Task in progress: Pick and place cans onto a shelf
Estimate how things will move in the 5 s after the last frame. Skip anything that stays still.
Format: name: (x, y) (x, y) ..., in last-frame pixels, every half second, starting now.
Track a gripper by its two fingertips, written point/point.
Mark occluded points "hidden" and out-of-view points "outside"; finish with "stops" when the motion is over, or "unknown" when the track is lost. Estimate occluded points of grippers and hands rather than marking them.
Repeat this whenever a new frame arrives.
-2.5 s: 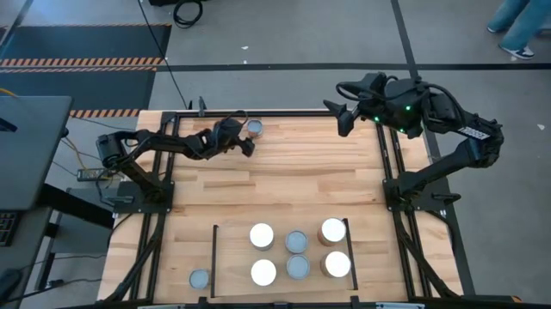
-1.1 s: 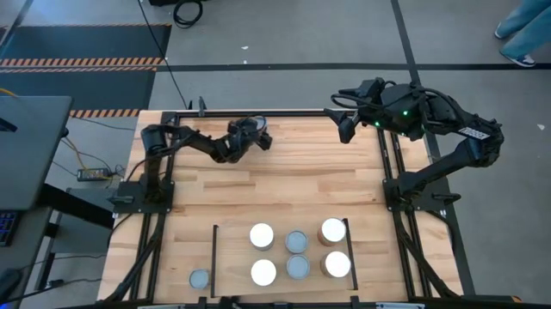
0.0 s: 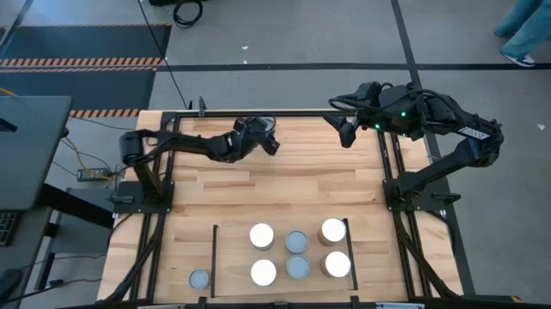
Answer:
small can with grey lid: (257, 129) (262, 159) (241, 207) (227, 234) (234, 238) stops
robot's left gripper: (263, 123)/(274, 131) (264, 146)/(272, 160) (241, 199)/(239, 218) (226, 232)/(223, 254) (234, 231)/(233, 251) (234, 227)/(233, 249) (235, 230)/(232, 252) (235, 228)/(232, 253) (234, 225)/(231, 251) (215, 214)/(211, 235) (212, 194)/(210, 213)
robot's right gripper: (322, 117)/(335, 99) (323, 134)/(332, 113) (333, 169)/(337, 145) (321, 180)/(327, 159) (320, 180)/(326, 160) (320, 183)/(326, 162) (320, 183)/(325, 162) (320, 183)/(325, 162) (319, 183)/(325, 161) (325, 178)/(331, 155) (328, 170)/(332, 145)

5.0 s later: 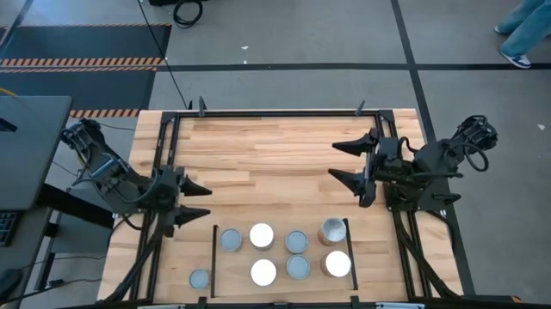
robot's left gripper: (212, 194)/(210, 213) (213, 192)/(210, 215) (213, 198)/(208, 220) (212, 206)/(204, 229) (210, 216)/(200, 238) (209, 219)/(198, 240) (209, 219)/(198, 241) (207, 219)/(199, 239) (200, 254)/(188, 272) (191, 247)/(181, 265) (188, 237)/(182, 255)

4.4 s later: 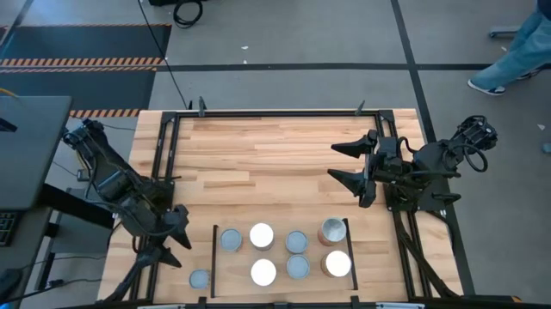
robot's left gripper: (190, 250)/(181, 268) (188, 238)/(181, 256) (189, 236)/(183, 254) (185, 239)/(178, 258) (182, 238)/(175, 257) (185, 245)/(178, 265) (173, 245)/(164, 264) (174, 253)/(166, 273) (174, 249)/(166, 269) (187, 268)/(180, 288) (177, 268)/(168, 289)

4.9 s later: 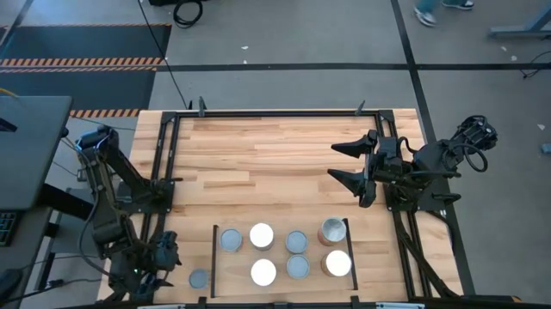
robot's left gripper: (179, 267)/(171, 287) (181, 256)/(175, 276) (177, 282)/(166, 304) (159, 262)/(149, 283) (179, 246)/(172, 266) (182, 244)/(177, 263) (188, 271)/(180, 290) (194, 274)/(191, 295) (205, 273)/(205, 294) (217, 266)/(218, 287) (214, 271)/(214, 288)

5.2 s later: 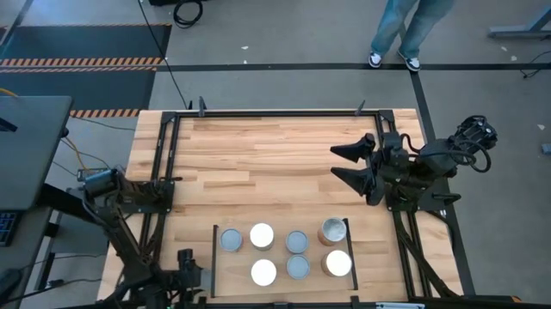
small can with grey lid: (202, 279) (185, 278) (182, 258) (192, 229) (213, 232) (223, 280) (227, 283) (230, 275) stops
robot's left gripper: (205, 272)/(204, 289) (184, 274)/(178, 292) (186, 254)/(178, 272) (195, 216)/(189, 233) (213, 224)/(208, 246) (227, 274)/(221, 297) (227, 270)/(224, 291) (228, 264)/(227, 284) (229, 263)/(228, 288) stops
robot's right gripper: (331, 169)/(330, 149) (331, 176)/(328, 155) (330, 176)/(328, 155) (328, 178)/(327, 157) (334, 215)/(326, 192) (346, 251)/(327, 224) (345, 254)/(326, 229) (350, 260)/(329, 234) stops

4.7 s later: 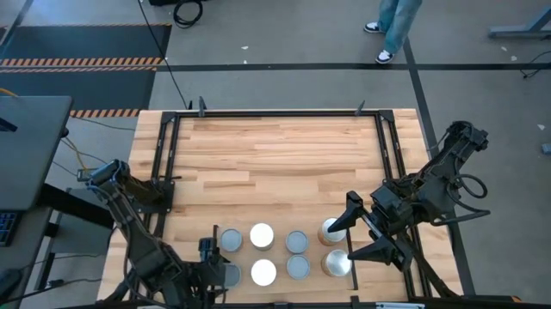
robot's left gripper: (230, 263)/(228, 289) (231, 249)/(230, 276) (241, 232)/(240, 243) (234, 175)/(234, 175) (212, 146)/(212, 146) (204, 128)/(206, 131) (199, 131)/(201, 132) (210, 140)/(210, 142) (213, 149)/(214, 151) (213, 186)/(212, 188) (220, 209)/(219, 211)
robot's right gripper: (349, 258)/(329, 231) (348, 251)/(328, 226) (318, 210)/(310, 187) (303, 168)/(302, 143) (331, 165)/(328, 154) (349, 164)/(349, 158) (351, 159)/(351, 153) (378, 169)/(376, 162) (369, 181)/(366, 175) (365, 188)/(363, 182) (361, 187)/(359, 182)

